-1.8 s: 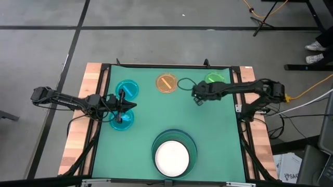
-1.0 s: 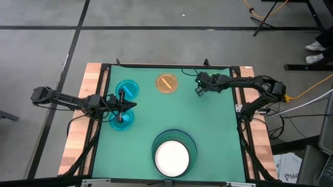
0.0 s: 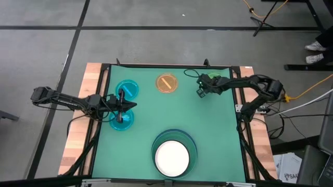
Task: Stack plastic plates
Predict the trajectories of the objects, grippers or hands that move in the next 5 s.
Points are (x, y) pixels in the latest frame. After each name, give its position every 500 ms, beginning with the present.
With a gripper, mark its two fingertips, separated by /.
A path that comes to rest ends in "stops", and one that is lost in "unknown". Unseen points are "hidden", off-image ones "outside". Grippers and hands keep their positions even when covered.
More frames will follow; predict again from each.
translucent green plate: (215, 80) (214, 80) (208, 82) (189, 98) (179, 116) (174, 132) (171, 151) (172, 151) stops
robot's right gripper: (206, 87)/(209, 85) (207, 87)/(207, 86) (201, 88)/(201, 88) (185, 106)/(185, 106) (178, 128)/(178, 128) (178, 143)/(178, 143) (176, 163)/(176, 163) (176, 163)/(176, 162) (175, 167)/(176, 162) (168, 140)/(168, 135) (169, 103)/(169, 99)

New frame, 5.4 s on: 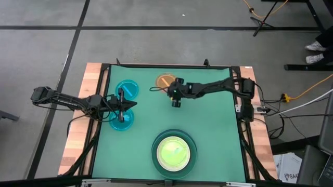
translucent orange plate: (166, 83) (166, 83) (166, 88) (166, 96) (166, 103) (166, 130) (170, 145) (172, 147) stops
robot's right gripper: (171, 95)/(171, 91) (171, 92)/(171, 88) (170, 91)/(170, 90) (169, 92)/(169, 92) (168, 109)/(168, 109) (172, 141)/(172, 141) (176, 157)/(176, 157) (179, 159)/(179, 159) (177, 157)/(177, 154) (171, 153)/(171, 147) (173, 135)/(172, 129)

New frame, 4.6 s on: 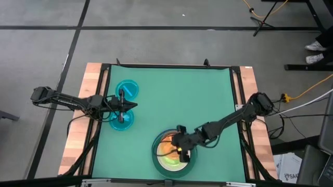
robot's left gripper: (137, 105)/(137, 105) (137, 103)/(137, 103) (136, 92)/(137, 94) (136, 90)/(138, 95) (135, 96)/(137, 101) (133, 98)/(136, 102) (131, 94)/(134, 99) (130, 95)/(132, 99) (131, 95)/(133, 99) (134, 97)/(136, 102) (136, 99)/(138, 104)
robot's right gripper: (171, 150)/(171, 144) (174, 128)/(174, 122) (175, 103)/(176, 98) (174, 108)/(175, 103) (174, 108)/(175, 102) (175, 105)/(176, 99) stops

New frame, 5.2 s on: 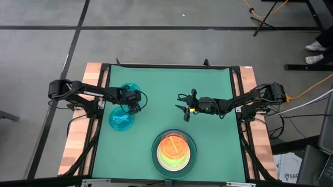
translucent blue plate: (130, 93) (129, 91) (133, 91) (145, 104) (155, 118) (168, 134) (174, 146) (174, 148) stops
robot's left gripper: (134, 98)/(136, 103) (134, 99)/(135, 101) (135, 102)/(135, 102) (143, 114)/(143, 114) (151, 131)/(151, 131) (161, 146)/(161, 146) (167, 157)/(167, 157) (167, 157)/(165, 160) (154, 152)/(153, 156) (143, 134)/(143, 138) (133, 125)/(133, 129)
robot's right gripper: (175, 105)/(177, 99) (175, 104)/(177, 98) (175, 107)/(176, 101) (175, 115)/(176, 109) (177, 123)/(178, 117) (175, 125)/(177, 118) (178, 129)/(180, 123) stops

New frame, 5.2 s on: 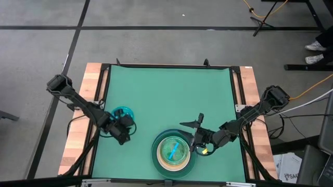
translucent blue plate: (121, 118) (122, 118) (123, 117) (131, 116) (150, 124) (164, 135) (167, 140) (170, 145) (173, 150) stops
robot's left gripper: (130, 124)/(131, 128) (130, 125)/(131, 130) (130, 125)/(131, 128) (132, 126)/(132, 126) (147, 135)/(147, 135) (161, 150)/(161, 150) (166, 159)/(166, 159) (168, 155)/(167, 158) (162, 154)/(160, 158) (158, 148)/(156, 152) (147, 132)/(147, 136)
robot's right gripper: (178, 130)/(180, 123) (178, 130)/(180, 124) (178, 130)/(180, 124) (178, 130)/(180, 124) (181, 127)/(183, 121) (187, 126)/(190, 121) (187, 126)/(190, 121) (187, 126)/(190, 121) (186, 129)/(188, 123) (181, 133)/(182, 127) (175, 138)/(174, 131)

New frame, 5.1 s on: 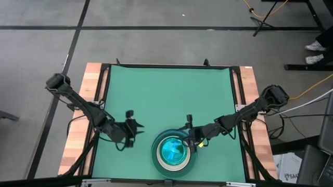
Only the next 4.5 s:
robot's left gripper: (144, 128)/(144, 132) (138, 118)/(139, 122) (138, 114)/(138, 116) (136, 108)/(136, 109) (134, 105)/(134, 105) (134, 105)/(134, 105) (134, 104)/(134, 105) (133, 110)/(133, 110) stops
robot's right gripper: (175, 138)/(174, 131) (175, 127)/(175, 120) (173, 114)/(172, 109) (179, 111)/(179, 111) (198, 106)/(198, 106) (203, 106)/(203, 106) (209, 106)/(209, 106) stops

